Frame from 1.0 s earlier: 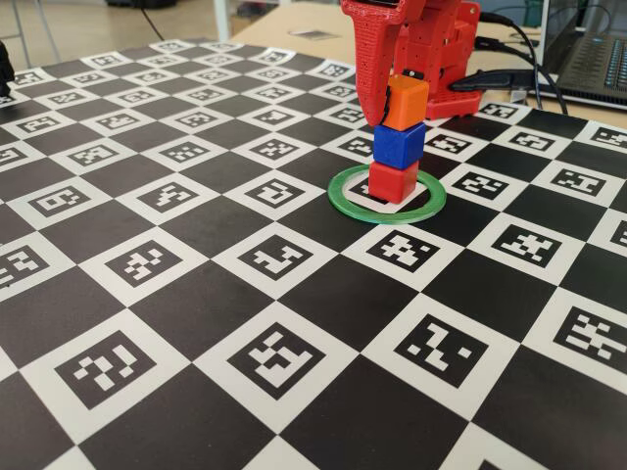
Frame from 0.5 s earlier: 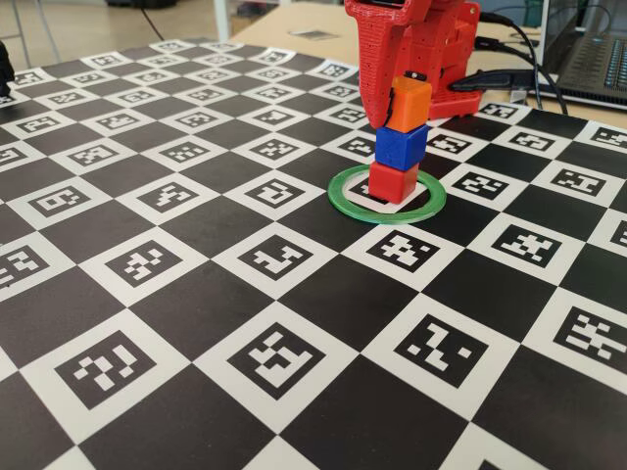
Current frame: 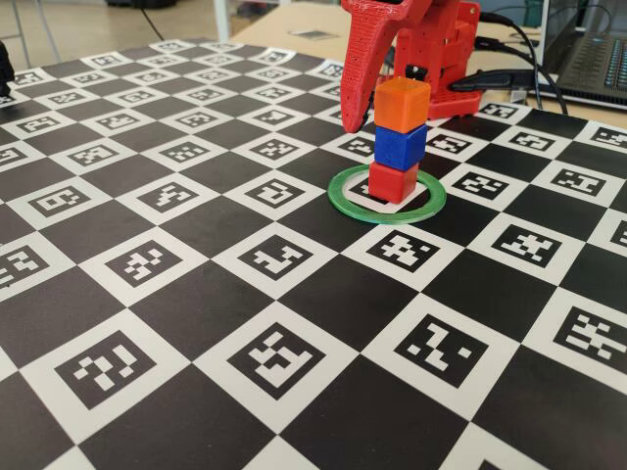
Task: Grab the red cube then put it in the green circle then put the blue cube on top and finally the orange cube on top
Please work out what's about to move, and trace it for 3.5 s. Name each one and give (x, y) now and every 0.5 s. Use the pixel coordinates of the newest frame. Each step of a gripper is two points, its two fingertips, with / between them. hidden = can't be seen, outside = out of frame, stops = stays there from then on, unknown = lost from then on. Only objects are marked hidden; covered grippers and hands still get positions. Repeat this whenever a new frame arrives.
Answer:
red robot gripper: (352, 132)/(410, 110) (317, 23)/(383, 24) (314, 44)/(353, 45) (311, 65)/(322, 65) (318, 95)/(311, 95) (339, 128)/(330, 130) (347, 130)/(337, 132) (347, 130)/(337, 132)

